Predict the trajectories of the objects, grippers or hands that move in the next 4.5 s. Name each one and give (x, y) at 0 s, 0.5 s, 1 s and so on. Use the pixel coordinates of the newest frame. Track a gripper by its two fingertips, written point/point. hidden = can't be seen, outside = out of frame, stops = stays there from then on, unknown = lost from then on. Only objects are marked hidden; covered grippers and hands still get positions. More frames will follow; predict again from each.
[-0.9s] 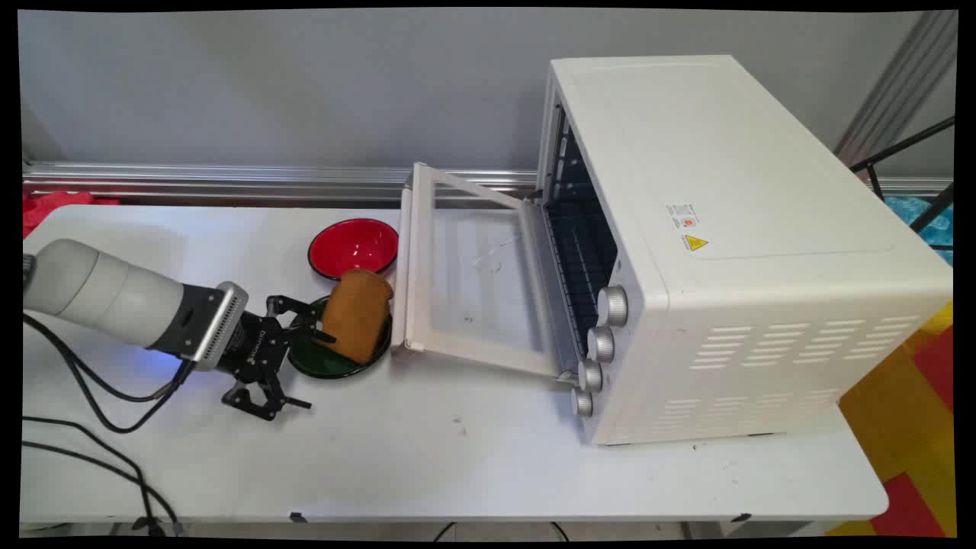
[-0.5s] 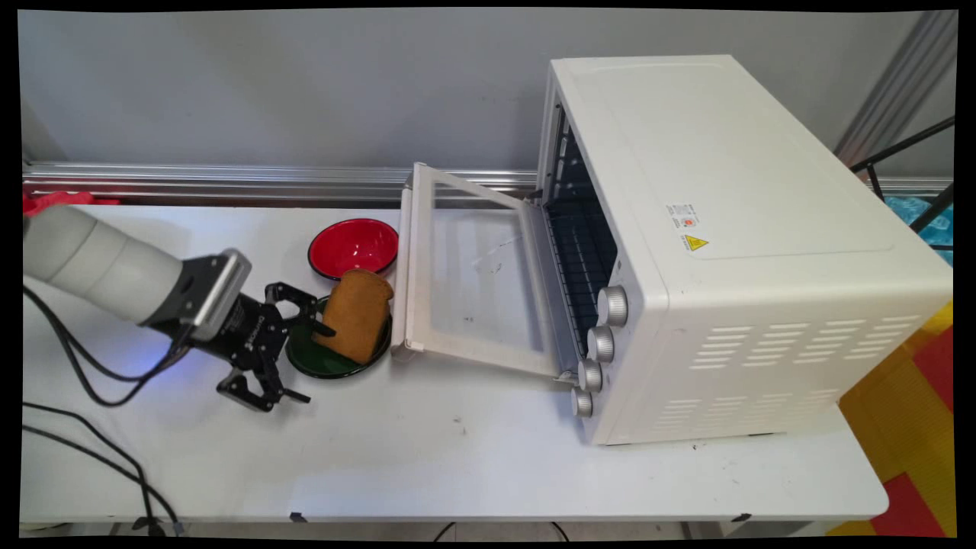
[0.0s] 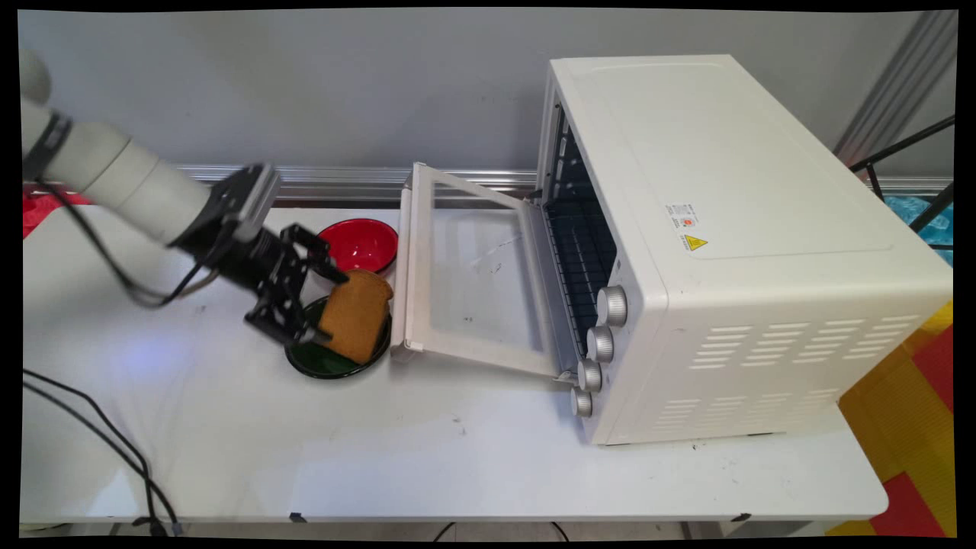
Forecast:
white oven door: (473, 273) (473, 273) (473, 273) (473, 273) (473, 273) (473, 273) (475, 268) (479, 263) (489, 250) (506, 240)
gripper: (348, 281)/(331, 339) (358, 238)/(351, 284) (370, 228)/(366, 262) (378, 236)/(376, 258) (385, 250)/(383, 261) (394, 261)/(393, 267) (401, 254)/(400, 260) (407, 243)/(405, 249) (423, 220)/(422, 226) (449, 203)/(447, 209)

